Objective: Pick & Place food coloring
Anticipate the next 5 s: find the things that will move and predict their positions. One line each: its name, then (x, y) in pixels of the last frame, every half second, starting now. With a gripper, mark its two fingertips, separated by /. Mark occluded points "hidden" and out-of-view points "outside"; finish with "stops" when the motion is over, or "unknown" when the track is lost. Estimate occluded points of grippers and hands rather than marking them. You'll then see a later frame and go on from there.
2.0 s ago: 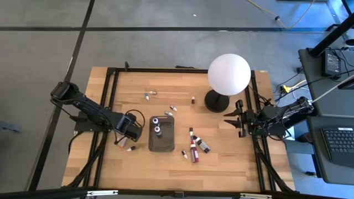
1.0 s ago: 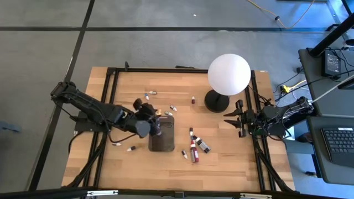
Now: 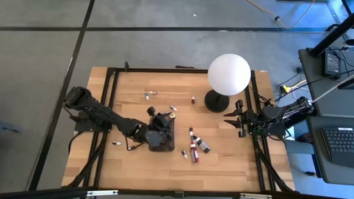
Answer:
yellow food coloring bottle: (170, 118) (168, 121) (168, 123) (166, 124) (164, 127) stops
robot's left gripper: (172, 114)/(174, 117) (169, 117)/(172, 120) (169, 117)/(173, 120) (170, 117)/(173, 120) (169, 117)/(173, 120) (176, 123)/(178, 127) (180, 132)/(181, 137) (165, 129)/(166, 134) (157, 142)/(157, 147) (143, 150)/(142, 155) (148, 138)/(149, 142)

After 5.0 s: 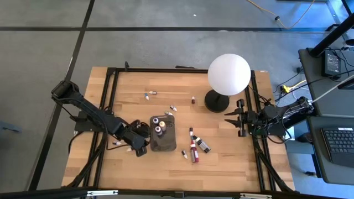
robot's left gripper: (148, 138)/(149, 142) (132, 138)/(134, 146) (122, 144)/(126, 152) (124, 141)/(128, 147) (131, 144)/(133, 151) (130, 148)/(130, 151) (135, 148)/(135, 150) (157, 140)/(157, 142) (157, 143)/(157, 145) (157, 143)/(157, 146) (156, 143)/(156, 148)

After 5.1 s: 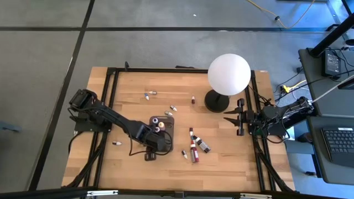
small red dropper bottle: (117, 143) (117, 143) hidden hidden hidden hidden hidden hidden (147, 142) (159, 143) hidden
robot's left gripper: (155, 144)/(155, 149) (141, 137)/(141, 142) (124, 133)/(124, 139) (116, 142)/(116, 147) (114, 141)/(115, 146) (114, 141)/(115, 146) (115, 142)/(115, 146) (116, 144)/(116, 146) (143, 140)/(143, 142) (163, 141)/(163, 144) (161, 145)/(161, 148)

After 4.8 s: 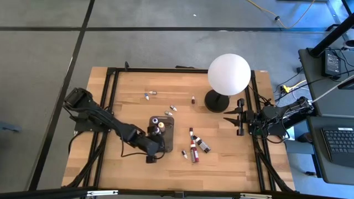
black food coloring bottle: (202, 145) (202, 145) (202, 145) (202, 145) (202, 145) (202, 145) (202, 145) (202, 145) (203, 143) (204, 142) (201, 137)
robot's left gripper: (162, 145)/(162, 148) (161, 146)/(161, 149) (162, 144)/(162, 148) (158, 129)/(157, 133) (148, 120)/(148, 124) stops
robot's right gripper: (223, 118)/(223, 113) (223, 118)/(223, 113) (224, 118)/(224, 113) (212, 124)/(211, 119) (199, 133)/(199, 128) (197, 140)/(200, 133) (197, 139)/(200, 133) (197, 143)/(200, 137) (198, 142)/(200, 137) (197, 141)/(199, 137) (195, 137)/(196, 133)

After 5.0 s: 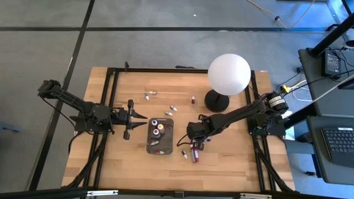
black food coloring bottle: (201, 137) hidden (182, 125) (174, 127) (165, 129) (162, 131) (161, 130) (161, 128) stops
robot's right gripper: (195, 137)/(196, 133) (188, 132)/(189, 127) (175, 129)/(175, 123) (167, 132)/(167, 126) (162, 130)/(162, 125) (160, 131)/(160, 126) (157, 129)/(159, 124) (157, 127)/(159, 122) (157, 127)/(159, 121) (156, 132)/(158, 121) (173, 132)/(176, 122)

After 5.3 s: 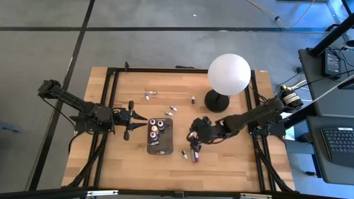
red food coloring bottle: (194, 152) (194, 152) (196, 153) (201, 150) hidden (180, 126) (176, 125) (170, 123) (168, 123) stops
robot's right gripper: (187, 140)/(192, 131) (191, 148)/(197, 141) (191, 149)/(197, 143) (194, 147)/(197, 144) (195, 141)/(198, 138) (180, 127)/(181, 122) (170, 128)/(170, 123) (165, 125)/(166, 119) (165, 124)/(165, 119) (164, 121)/(166, 116) (165, 121)/(166, 115)

